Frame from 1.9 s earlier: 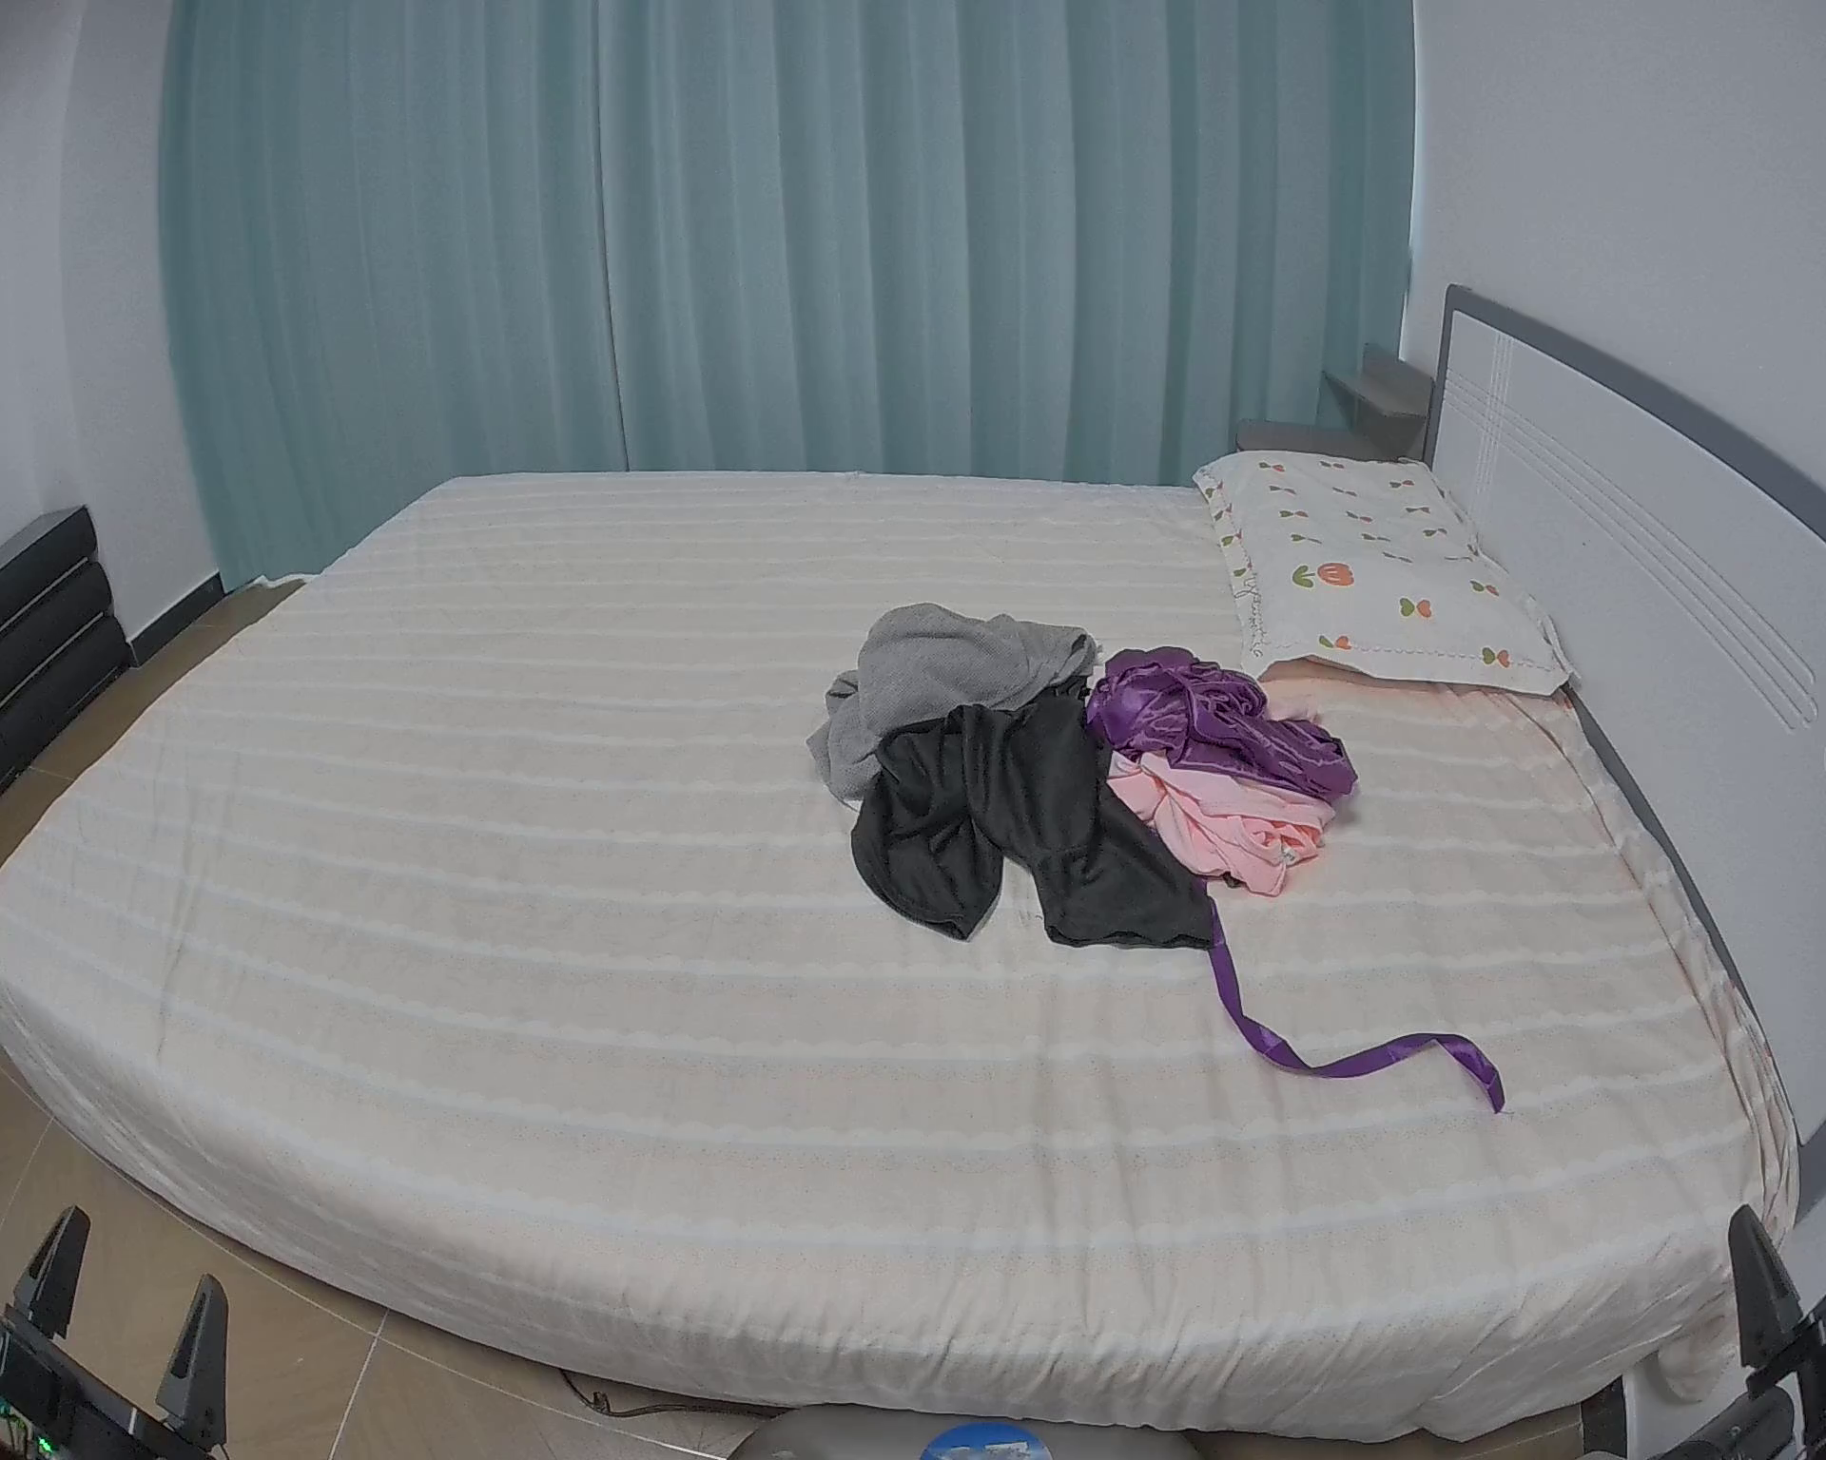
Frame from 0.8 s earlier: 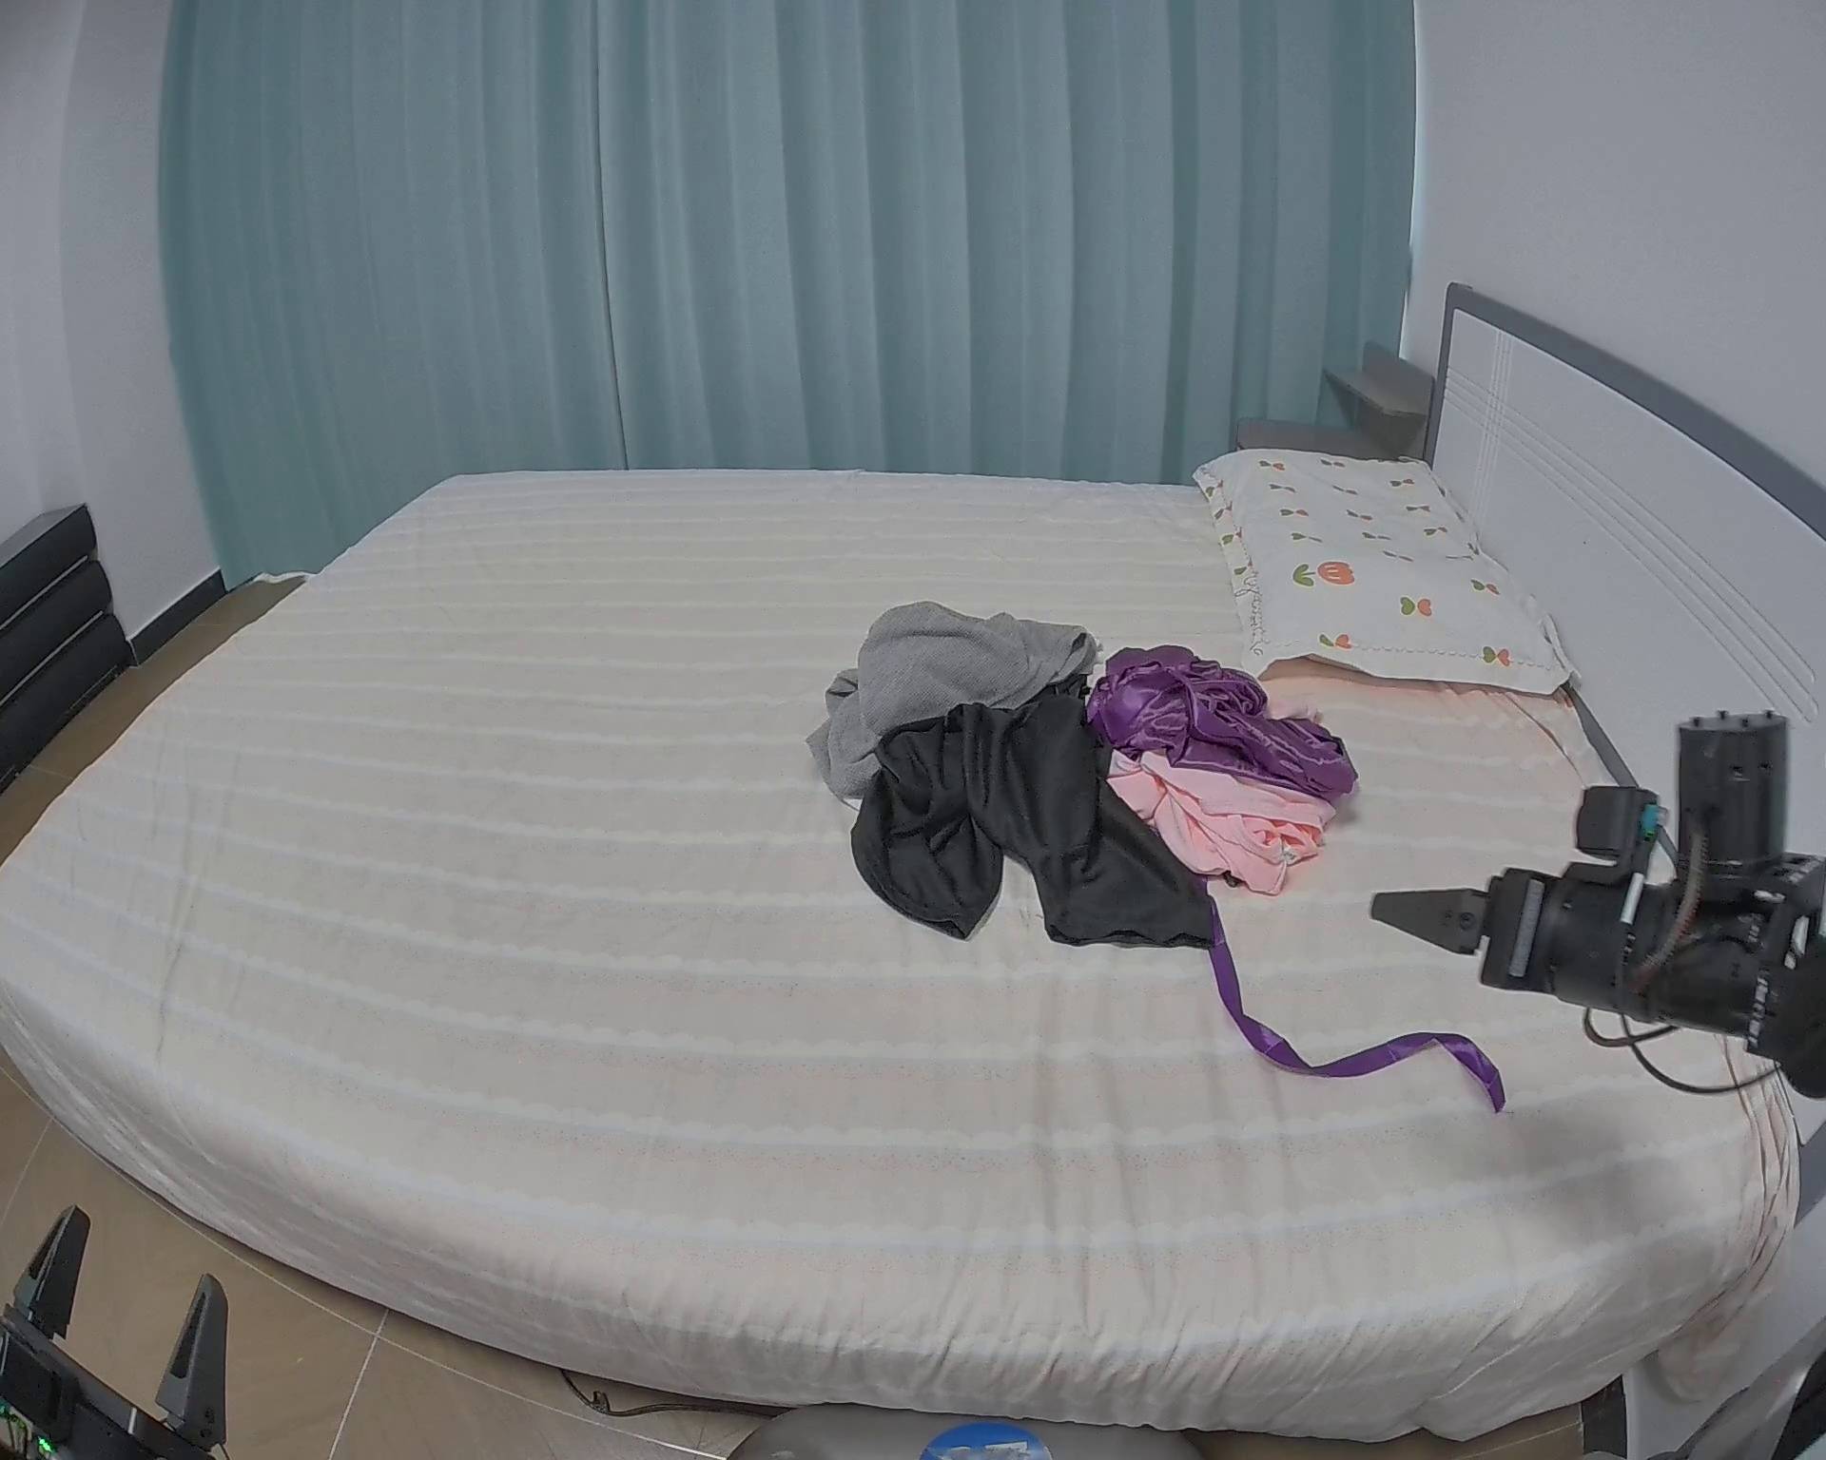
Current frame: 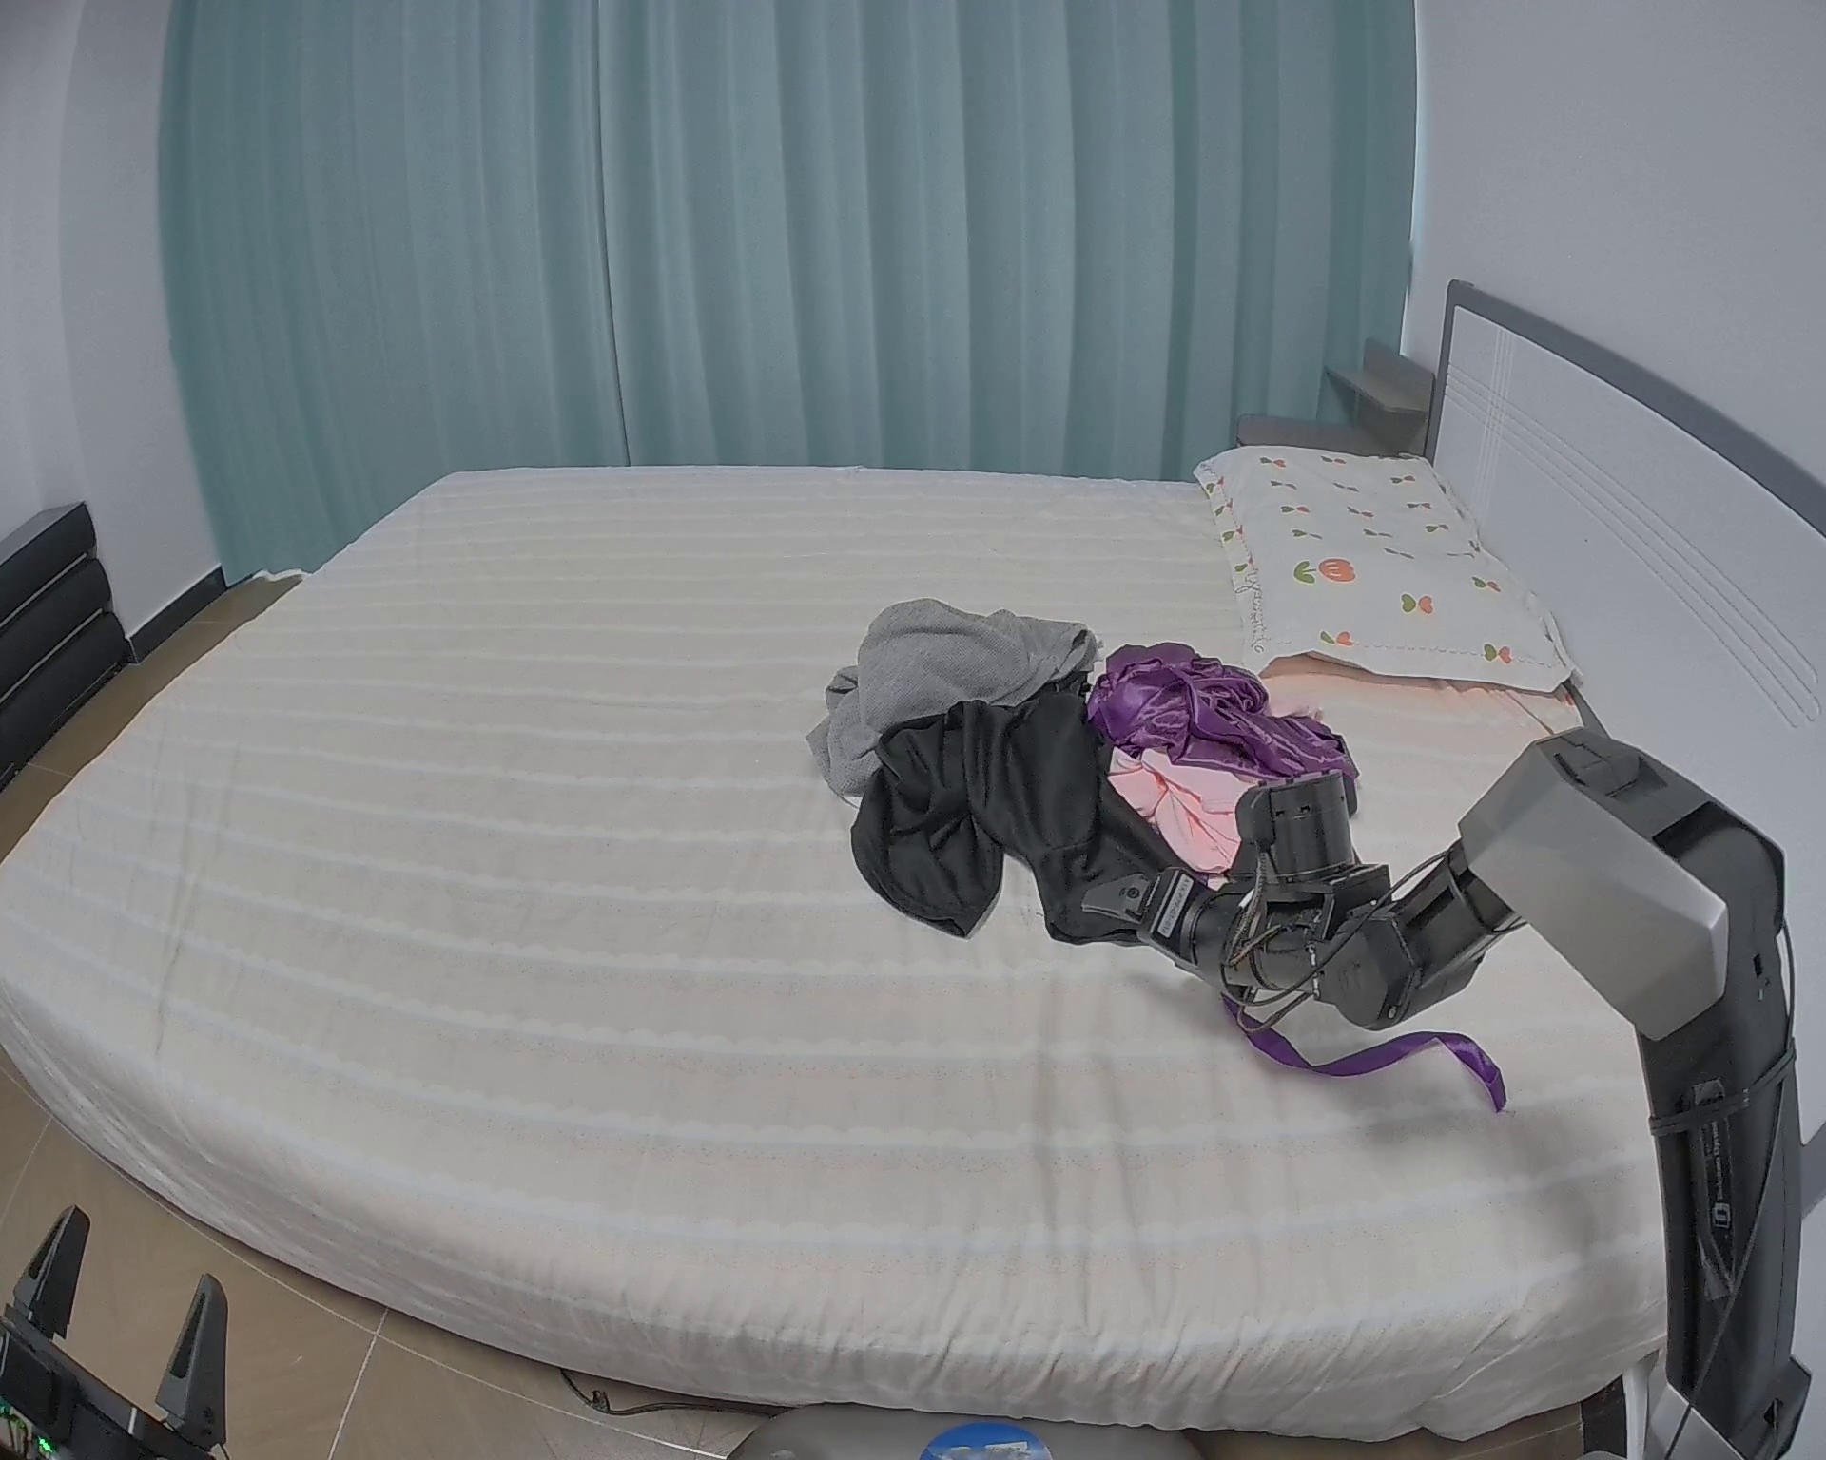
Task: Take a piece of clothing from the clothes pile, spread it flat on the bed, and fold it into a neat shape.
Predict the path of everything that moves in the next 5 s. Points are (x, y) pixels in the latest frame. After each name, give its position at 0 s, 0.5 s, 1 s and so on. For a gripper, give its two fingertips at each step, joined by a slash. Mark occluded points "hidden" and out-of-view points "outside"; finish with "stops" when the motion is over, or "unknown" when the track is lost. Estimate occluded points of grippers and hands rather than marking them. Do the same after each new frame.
black shirt: (1016, 813) (1016, 813) (1016, 813) (1016, 815) (1014, 822) (1037, 856) (1077, 929) (1085, 938) (1092, 944) (1100, 930) (1108, 905)
robot's left gripper: (86, 1215)/(214, 1282) (86, 1215)/(213, 1282) (86, 1215)/(213, 1282) (86, 1215)/(213, 1282) (86, 1215)/(214, 1282) (86, 1215)/(213, 1282) (87, 1214)/(215, 1284) (92, 1214)/(223, 1291) (23, 1095)/(128, 1168) (251, 1102)/(381, 1169) (561, 1160)/(708, 1208)
robot's right gripper: (1093, 903)/(1180, 960) (1089, 883)/(1175, 939) (1090, 886)/(1173, 938) (1124, 912)/(1129, 916) (1142, 953)/(1147, 957) (1195, 910)/(1200, 915) (1276, 877)/(1281, 883) (1297, 856)/(1300, 862) (1294, 857)/(1298, 862) (1287, 801)/(1291, 807) (1289, 657)/(1293, 664)

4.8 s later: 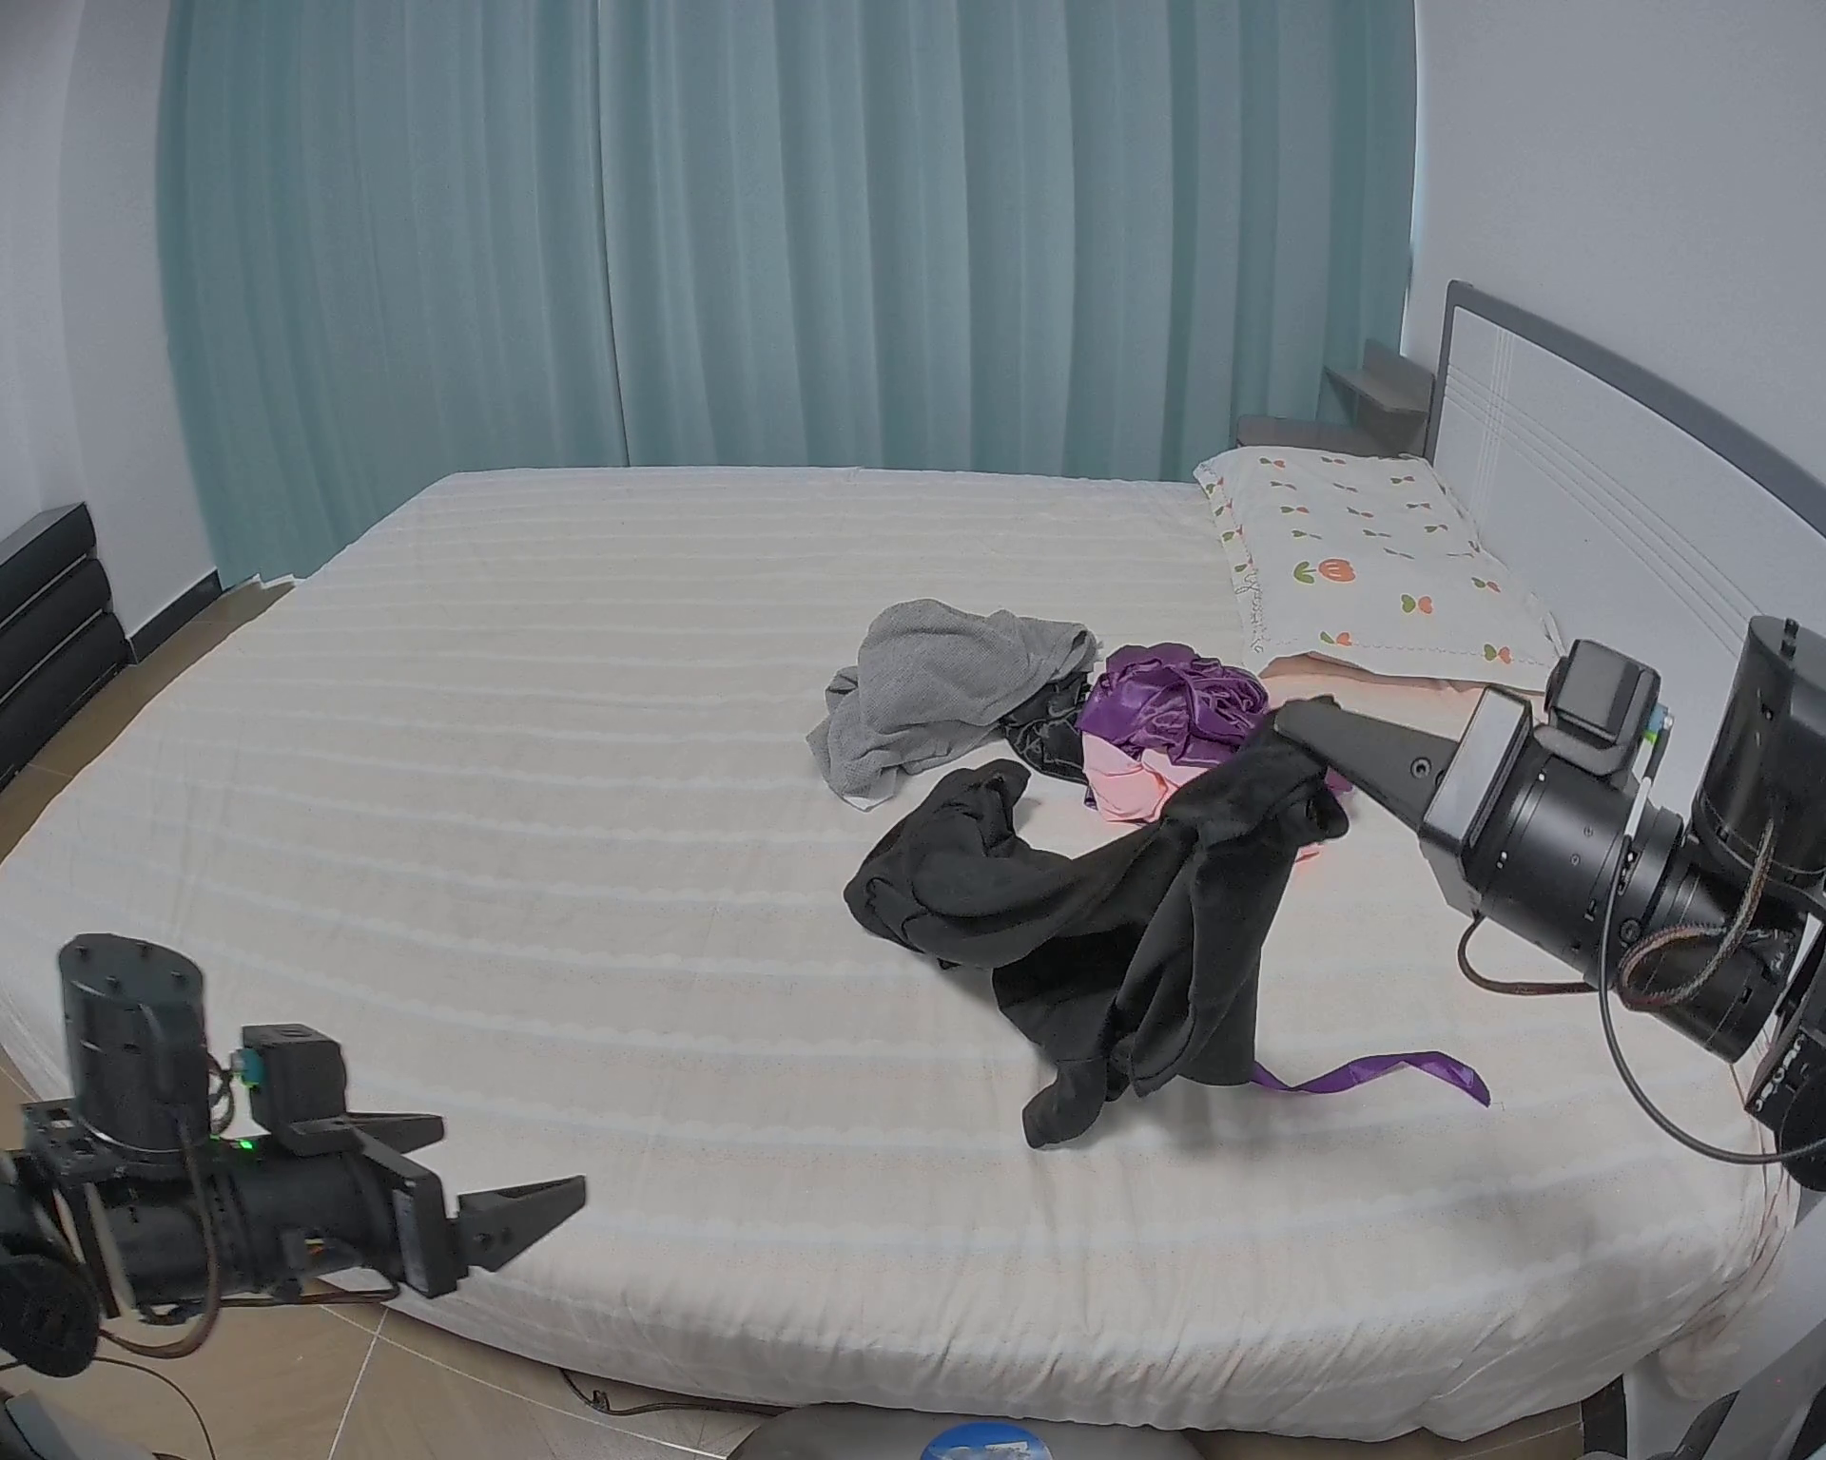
black shirt: (1107, 910) (1109, 899) (1111, 889) (1113, 878) (1106, 878) (1095, 878) (1096, 885) (1091, 892) (1053, 888) (1016, 884) (1054, 950)
robot's left gripper: (436, 1128)/(574, 1189) (735, 1185)/(893, 1212) (886, 1189)/(1039, 1200) (930, 1168)/(1072, 1164) (922, 1092)/(1051, 1079) (973, 1068)/(1094, 1060) (1031, 1051)/(1046, 1049) (957, 1044)/(966, 1042) (803, 837)/(811, 832) (690, 802)/(698, 796) (782, 997)/(792, 993)
robot's right gripper: (1288, 717)/(1292, 723) (1283, 614)/(1287, 620) (1279, 607)/(1283, 613) (1277, 616)/(1280, 622) (1262, 616)/(1266, 622) (1226, 602)/(1231, 608) (1232, 611)/(1237, 618) (1297, 615)/(1301, 621) (1370, 572)/(1373, 578) (1358, 614)/(1362, 621) (1312, 619)/(1315, 625)

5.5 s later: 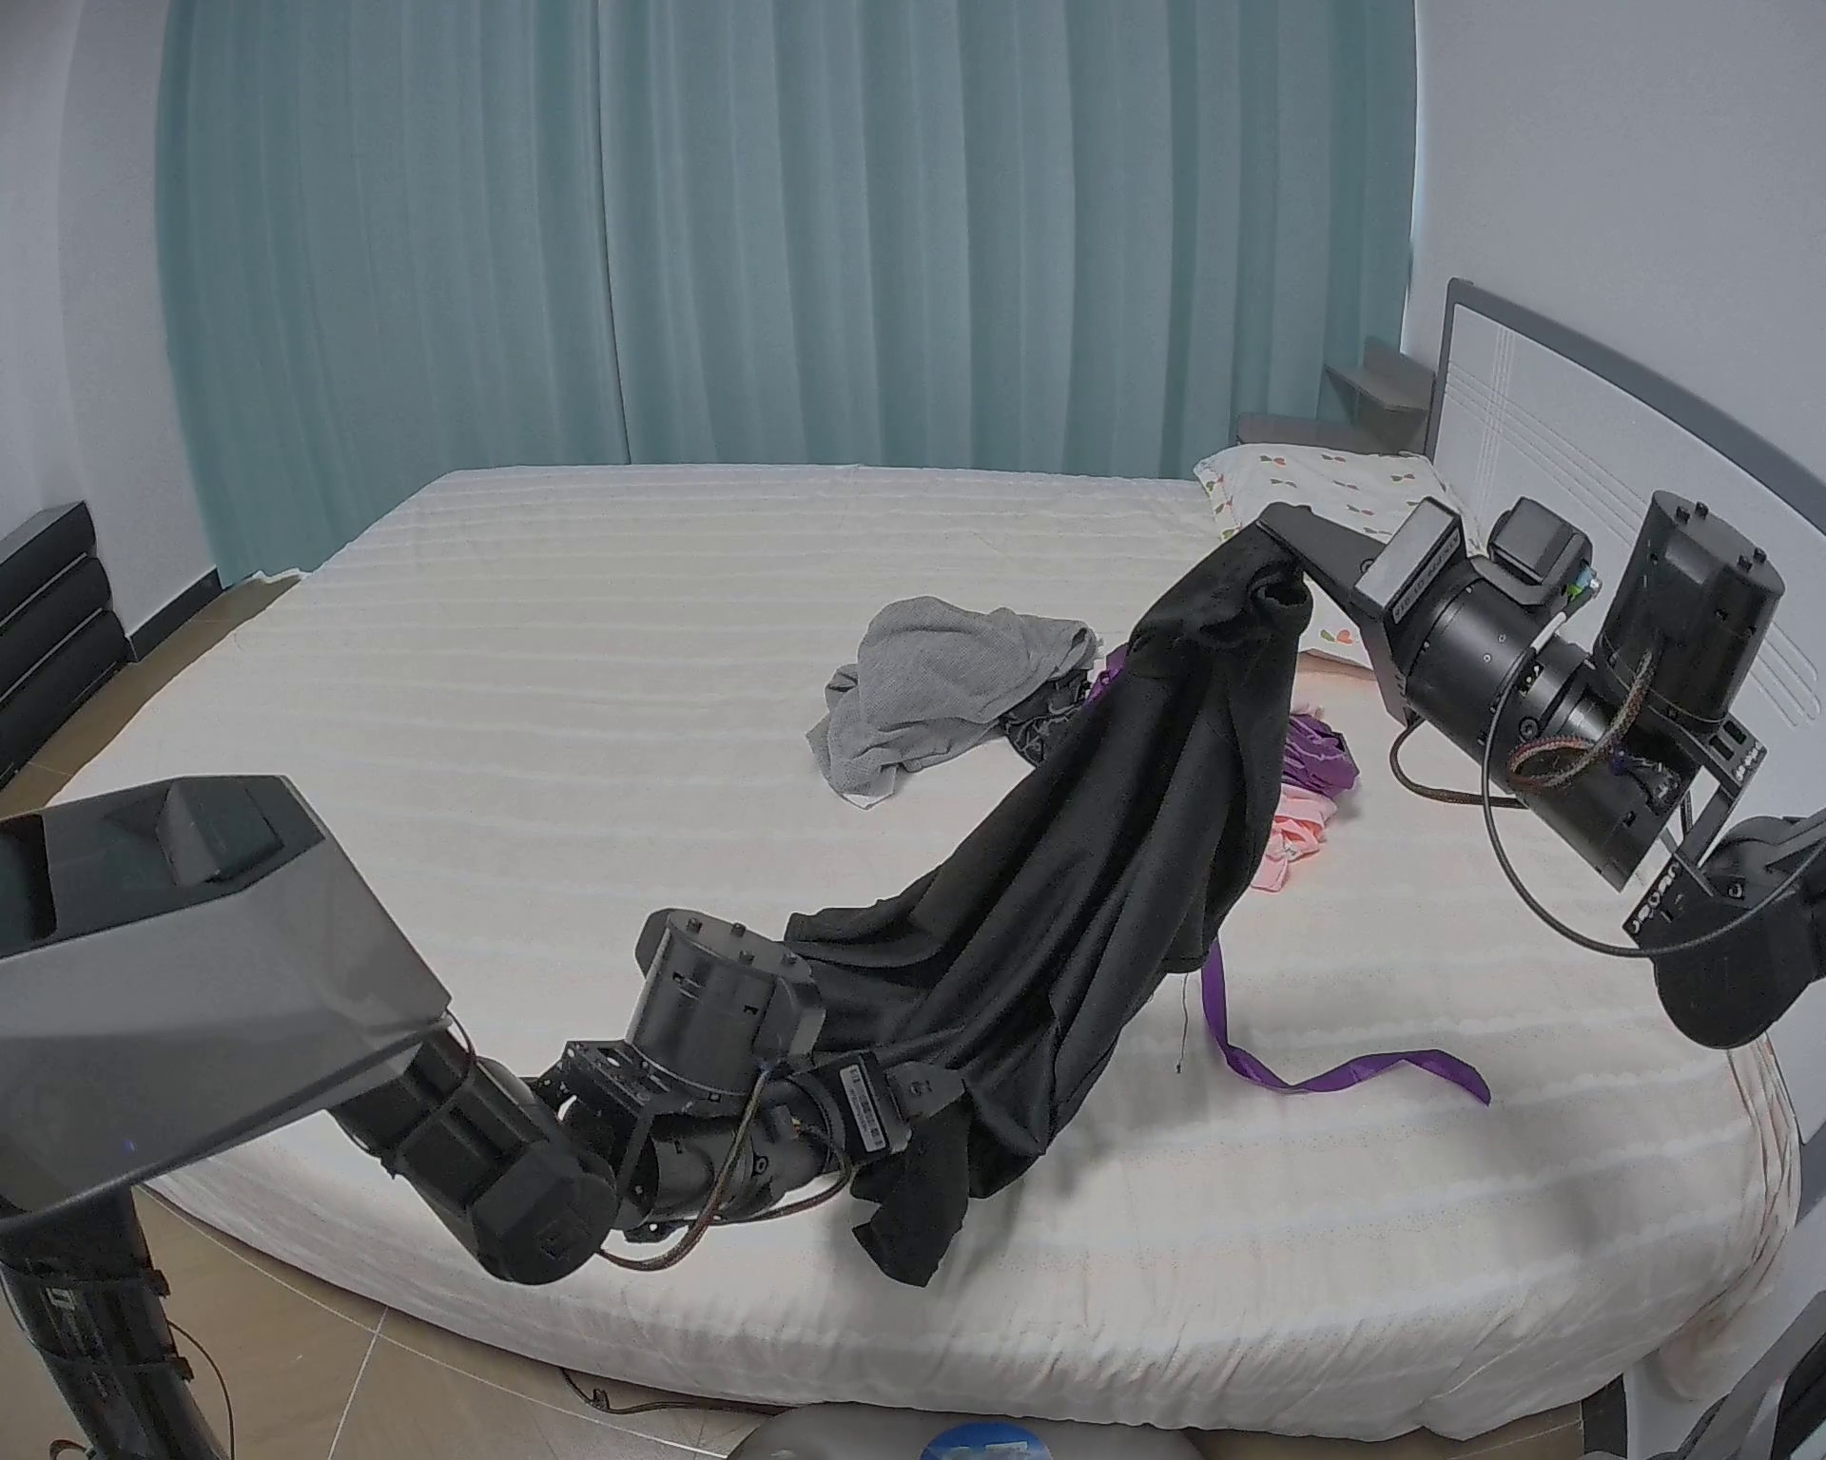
black shirt: (1073, 924) (1066, 924) (1061, 923) (1061, 920) (1059, 932) (1033, 914) (987, 880) (966, 991) (942, 1075) stops
robot's left gripper: (807, 1134)/(944, 1085) (780, 1095)/(901, 1030) (756, 997)/(863, 921) (772, 975)/(872, 903) (809, 962)/(852, 929) (704, 880)/(710, 874) (561, 726)/(567, 718) (569, 867)/(575, 858) (605, 957)/(611, 949) (620, 1004)/(627, 996) (613, 986)/(619, 977)
robot's right gripper: (1273, 521)/(1276, 528) (1279, 480)/(1282, 488) (1265, 527)/(1268, 535) (1271, 497)/(1273, 505) (1279, 492)/(1281, 501) (1279, 549)/(1282, 556) (1338, 371)/(1341, 378) (1271, 680)/(1275, 685) (1232, 843)/(1236, 849) (1217, 889)/(1222, 894) (1215, 883)/(1219, 888)

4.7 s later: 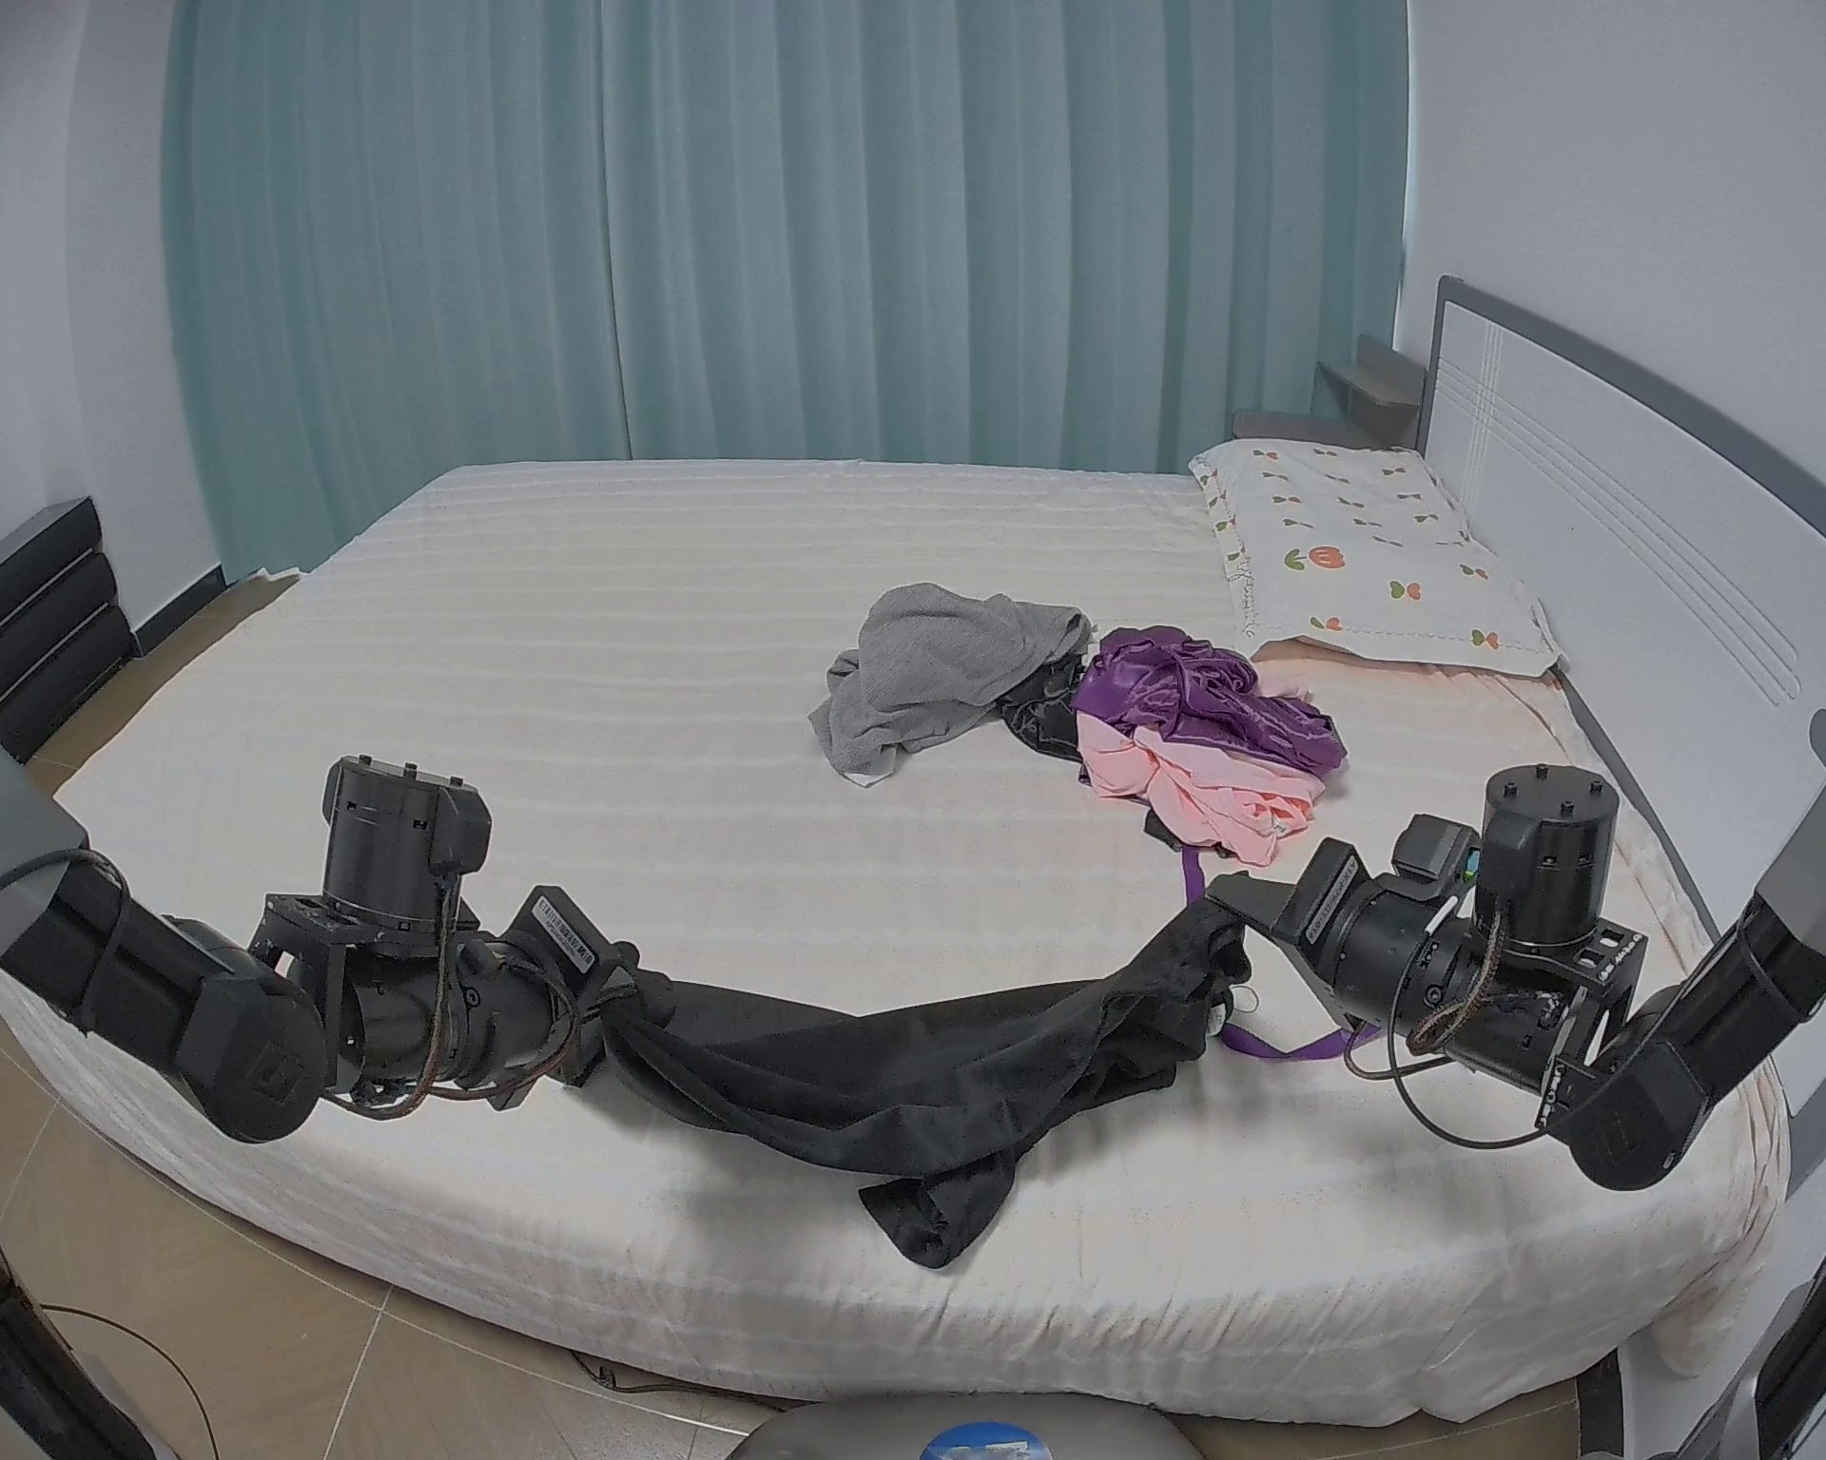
black shirt: (919, 1072) (936, 1067) (989, 1038) (1027, 1030) (1056, 1036) (1075, 1034) (1060, 998) (1045, 961) (1023, 930) (980, 967) (943, 1023)
robot's left gripper: (621, 996)/(627, 988) (607, 976)/(613, 967) (582, 938)/(587, 929) (571, 918)/(576, 908) (569, 911)/(574, 902) (580, 921)/(586, 911) (595, 932)/(600, 923) (499, 823)/(504, 811) (494, 689)/(500, 677) (554, 753)/(559, 743) (581, 840)/(586, 831)
robot's right gripper: (1217, 891)/(1221, 896) (1219, 855)/(1223, 861) (1244, 794)/(1247, 799) (1265, 740)/(1268, 747) (1274, 707)/(1276, 713) (1289, 742)/(1292, 748) (1342, 763)/(1344, 768) (1471, 591)/(1472, 598) (1433, 396)/(1435, 405) (1280, 409)/(1284, 415) (1203, 531)/(1208, 536)

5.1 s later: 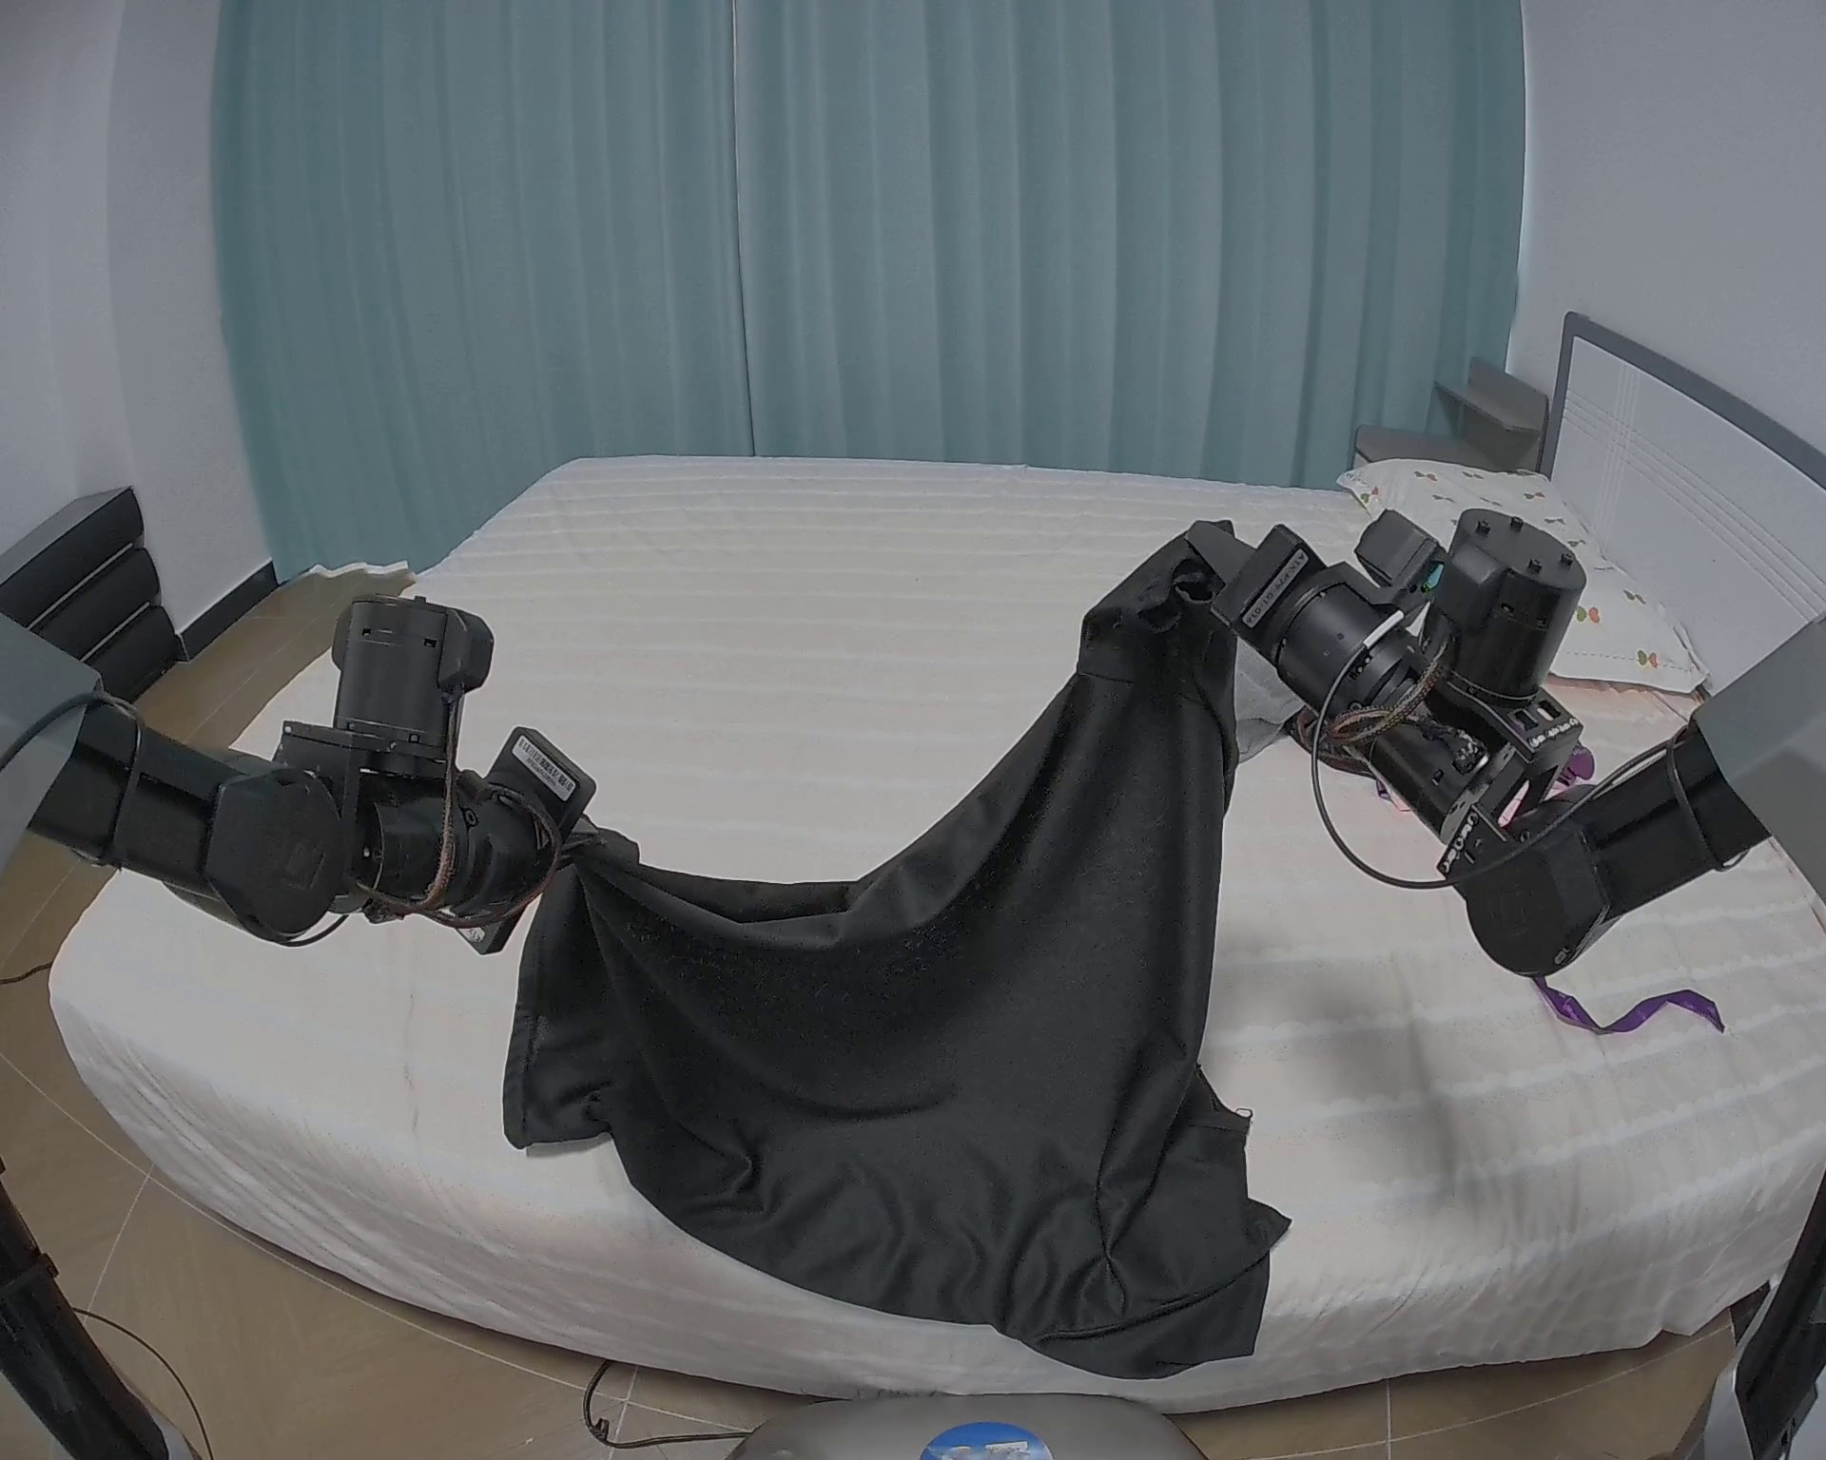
black shirt: (936, 1032) (953, 1032) (1016, 1021) (1008, 1042) (1000, 1062) (999, 1082) (999, 1102) (999, 1106) (999, 1102) (999, 1078) (1030, 1068)
robot's left gripper: (583, 849)/(589, 840) (575, 855)/(580, 846) (580, 844)/(585, 835) (620, 843)/(626, 835) (660, 835)/(665, 827) (650, 932)/(719, 833) (608, 965)/(678, 863) (560, 1053)/(638, 938) (537, 1140)/(611, 1005) stops
robot's right gripper: (1200, 540)/(1205, 545) (1215, 549)/(1220, 554) (1242, 536)/(1247, 541) (1265, 536)/(1270, 541) (1229, 616)/(1234, 619) (1156, 712)/(1239, 765) (1251, 766)/(1323, 835) (1324, 886)/(1394, 959) (1331, 980)/(1394, 1059) (1324, 1013)/(1389, 1089) (1319, 1026)/(1386, 1100)

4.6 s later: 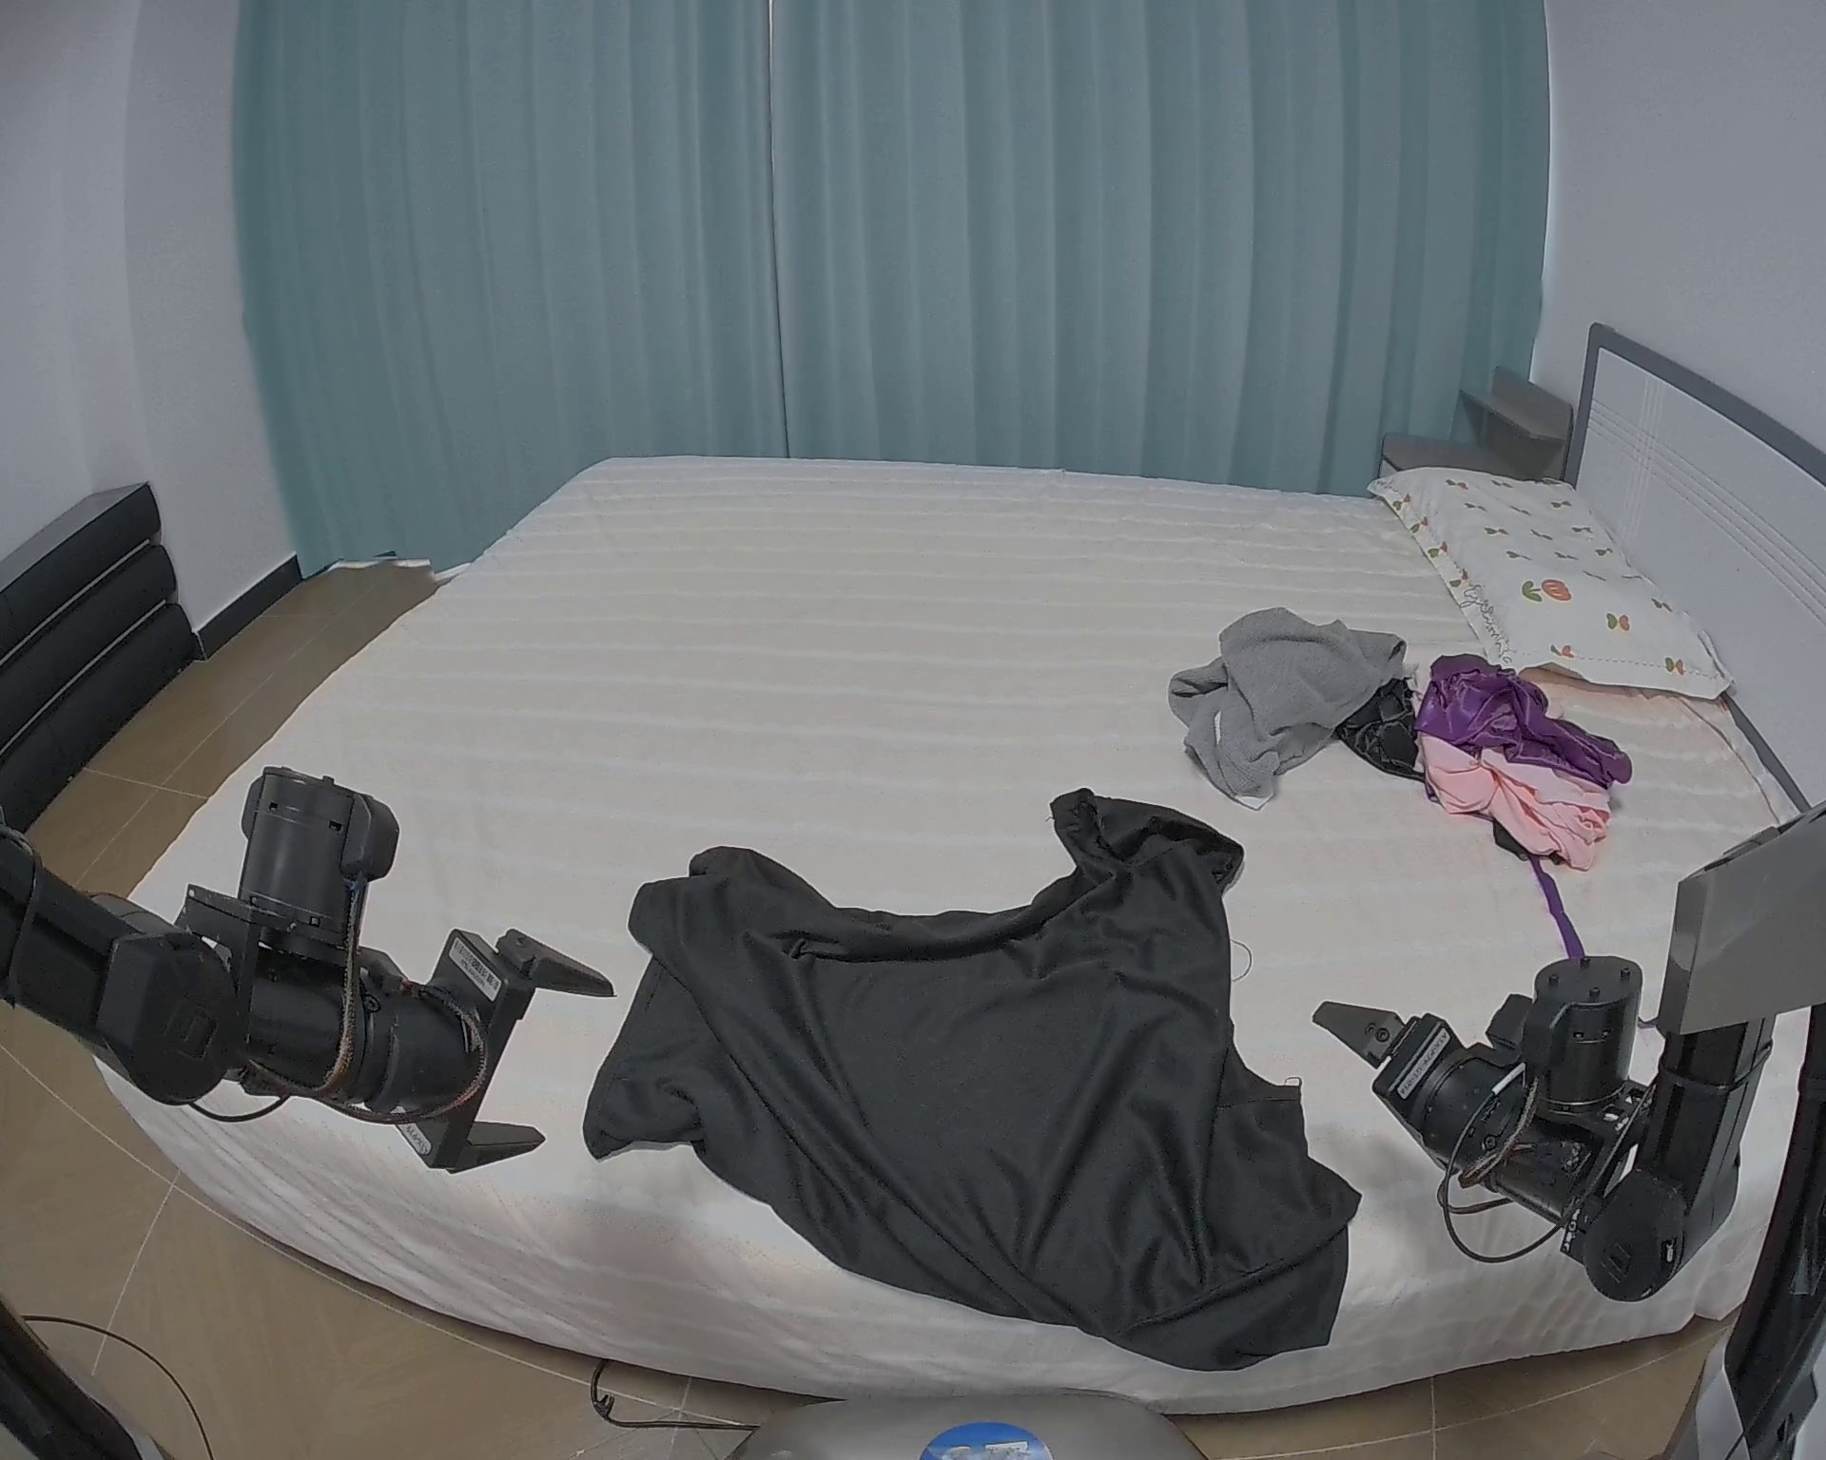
black shirt: (999, 1072) (1038, 1067) (1077, 1063) (1101, 1051) (1116, 1033) (1108, 1030) (1099, 1032) (1099, 1032) (1092, 1038) (1081, 1047) (1065, 1056)
robot's left gripper: (540, 1136)/(607, 995) (540, 1140)/(604, 1000) (555, 1167)/(626, 1033) (594, 1173)/(675, 1052) (654, 1171)/(743, 1061) (672, 1172)/(764, 1063) (651, 1174)/(752, 1082) (680, 1123)/(784, 1040) (731, 1101)/(745, 1092) (654, 1157)/(660, 1154) (609, 1164)/(615, 1161)
robot's right gripper: (1323, 1015)/(1388, 1091) (1319, 1027)/(1386, 1102) (1319, 1030)/(1385, 1104) (1317, 1031)/(1384, 1105) (1316, 1027)/(1382, 1101) (1315, 1026)/(1382, 1100) (1313, 1026)/(1380, 1100) (1313, 1027)/(1379, 1101) (1312, 1032)/(1379, 1106) (1330, 975)/(1385, 1053) (1305, 906)/(1361, 986)

